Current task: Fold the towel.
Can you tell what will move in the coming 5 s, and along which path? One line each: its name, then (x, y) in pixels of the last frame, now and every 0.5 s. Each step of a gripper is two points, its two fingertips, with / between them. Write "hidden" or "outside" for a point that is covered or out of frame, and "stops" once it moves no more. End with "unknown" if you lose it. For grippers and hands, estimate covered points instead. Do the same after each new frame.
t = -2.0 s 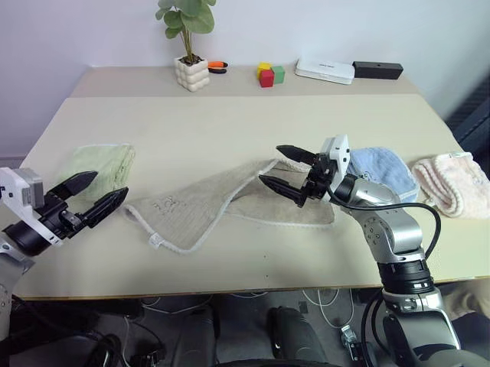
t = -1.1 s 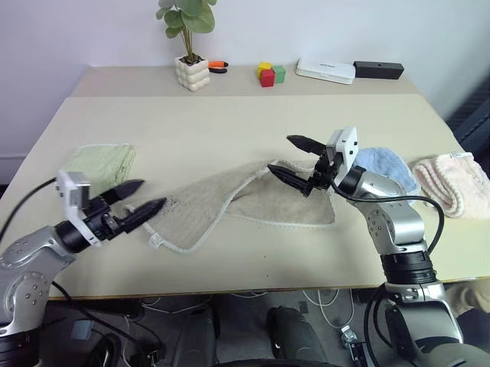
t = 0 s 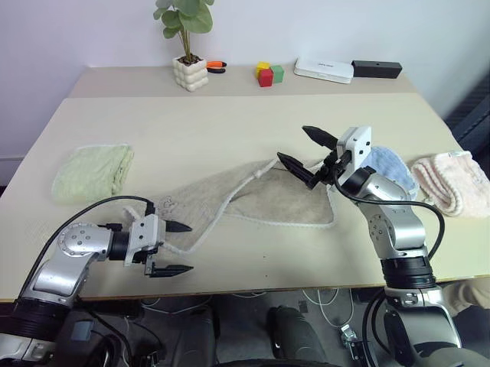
beige towel with white trim: (228, 202) (235, 198) (241, 195) (235, 196) (233, 196) (233, 196) (233, 196) (233, 196) (231, 191) (231, 178) (233, 173)
left gripper: (192, 229)/(194, 268) (183, 209)/(185, 229) (174, 188)/(175, 190) (154, 180)/(156, 183) (143, 180)/(145, 182) (142, 183)/(144, 185) (142, 185)/(143, 187) (142, 185)/(144, 187) (139, 155)/(140, 157) (142, 150)/(144, 151) (137, 167)/(139, 168)
right gripper: (302, 127)/(277, 153) (302, 128)/(277, 155) (302, 130)/(277, 158) (306, 143)/(286, 172) (316, 139)/(299, 170) (316, 143)/(305, 174) (317, 147)/(313, 176) (311, 158)/(314, 161) (316, 141)/(318, 144) (318, 141)/(321, 146) (329, 169)/(331, 175)

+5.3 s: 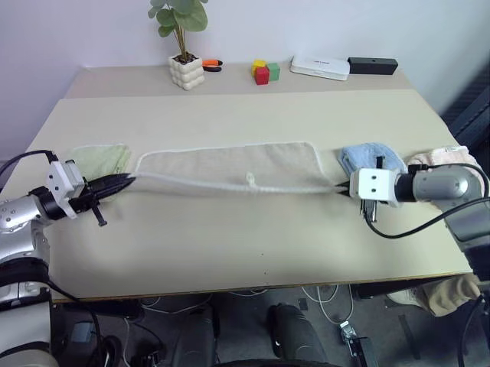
beige towel with white trim: (234, 170) (242, 200) (241, 203) (238, 199) (235, 197) (235, 195) (235, 195) stops
left gripper: (134, 177)/(136, 178) (139, 220)/(140, 222) (134, 206)/(136, 208) (134, 189)/(136, 191) (140, 182)/(142, 185) (141, 177)/(146, 182) (138, 168)/(151, 181) (135, 159)/(157, 180) (136, 140)/(157, 159) (133, 119)/(153, 132) (184, 170)/(186, 171)
right gripper: (335, 185)/(337, 192) (352, 220)/(354, 227) (350, 211)/(352, 218) (337, 184)/(339, 190) (327, 170)/(329, 175) (324, 167)/(325, 176) (325, 161)/(323, 180) (327, 155)/(320, 184) (319, 141)/(307, 167) (307, 123)/(291, 141) (270, 178)/(269, 181)

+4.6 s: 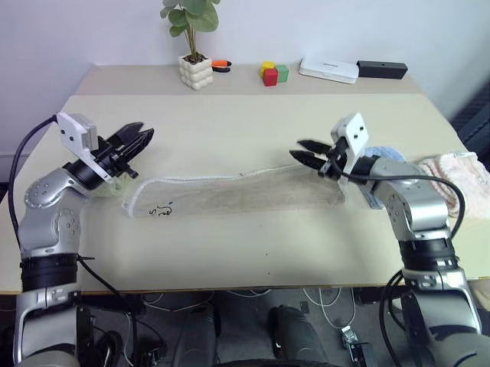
left gripper: (143, 123)/(154, 129) (189, 171)/(191, 173) (205, 177)/(208, 179) (184, 174)/(186, 175) (164, 171)/(166, 172) (156, 166)/(162, 170) (154, 156)/(175, 169) (159, 166)/(176, 190) (166, 176)/(175, 204) (168, 179)/(179, 205) (166, 180)/(177, 206)
right gripper: (297, 141)/(289, 151) (269, 178)/(268, 181) (266, 176)/(265, 179) (277, 174)/(276, 177) (297, 176)/(295, 178) (317, 180)/(313, 185) (328, 166)/(311, 184) (334, 184)/(328, 200) (331, 198)/(334, 208) (326, 186)/(331, 203) (324, 188)/(326, 197)

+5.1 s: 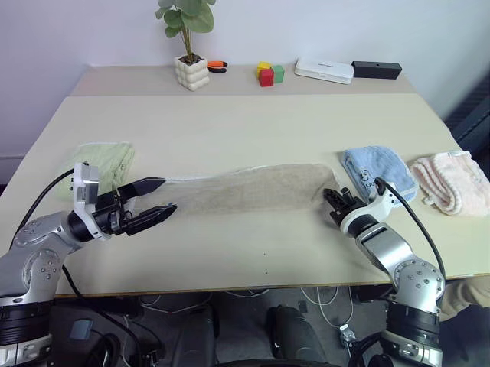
beige towel with white trim: (237, 192) (251, 192) (239, 191) (225, 190) (220, 193) (219, 193) stops
left gripper: (165, 180)/(177, 206) (163, 183)/(175, 208) (164, 179)/(175, 205) (165, 180)/(178, 206) (167, 182)/(181, 209) (166, 184)/(180, 210) (165, 183)/(179, 209) (164, 183)/(178, 209) (164, 182)/(179, 207) (164, 182)/(180, 208) (153, 200)/(154, 211)
right gripper: (324, 190)/(325, 196) (341, 190)/(342, 196) (291, 183)/(292, 188) (260, 187)/(261, 191) (247, 203)/(248, 206) (255, 183)/(253, 187) (266, 159)/(260, 163) (250, 164)/(247, 166) (235, 178)/(233, 180) (231, 183)/(230, 187) (263, 155)/(252, 183)

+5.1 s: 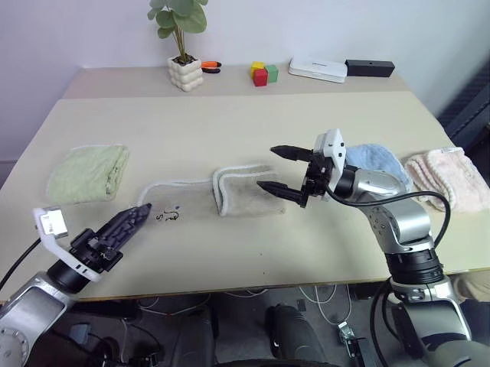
beige towel with white trim: (215, 194) (218, 194) (221, 195) (222, 195) (233, 192) (243, 188) (254, 184) (261, 187) stops
left gripper: (151, 203)/(149, 211) (149, 217)/(144, 236) (152, 200)/(151, 224) (162, 200)/(162, 216) (186, 183)/(186, 193) (218, 171)/(217, 176) (270, 177)/(268, 180) (288, 188)/(291, 193) (281, 182)/(299, 192) (258, 144)/(269, 147) (256, 153)/(258, 155)
right gripper: (269, 149)/(256, 182) (271, 159)/(265, 199) (272, 159)/(264, 198) (272, 158)/(263, 196) (293, 158)/(283, 194) (313, 159)/(302, 194) (329, 166)/(315, 199) (337, 172)/(322, 205) (335, 166)/(319, 195) (309, 143)/(296, 159) (275, 148)/(272, 151)

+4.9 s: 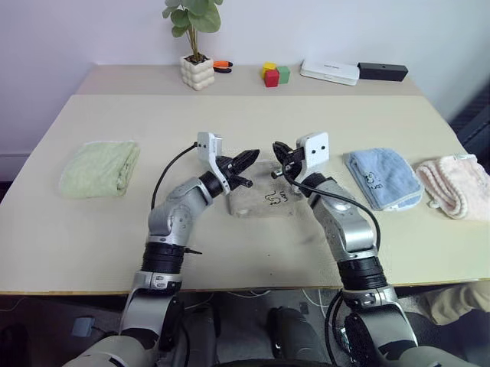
beige towel with white trim: (263, 189) (263, 192) (263, 192) (263, 192) (263, 192) (261, 192) (259, 192) (254, 191) (250, 190) (273, 169) (302, 150)
left gripper: (257, 150)/(260, 151) (251, 167)/(253, 169) (241, 170)/(243, 171) (215, 164)/(229, 170) (202, 162)/(219, 177) (189, 166)/(200, 192) (175, 169)/(184, 201) (174, 171)/(184, 202) (175, 173)/(185, 204) (177, 170)/(187, 201) (178, 168)/(188, 199)
right gripper: (276, 141)/(273, 144) (274, 173)/(271, 175) (285, 176)/(283, 178) (312, 153)/(288, 165) (310, 143)/(288, 162) (303, 177)/(301, 194) (292, 199)/(301, 214) (281, 199)/(287, 211) (272, 197)/(275, 206) (294, 167)/(296, 174) (320, 143)/(322, 149)

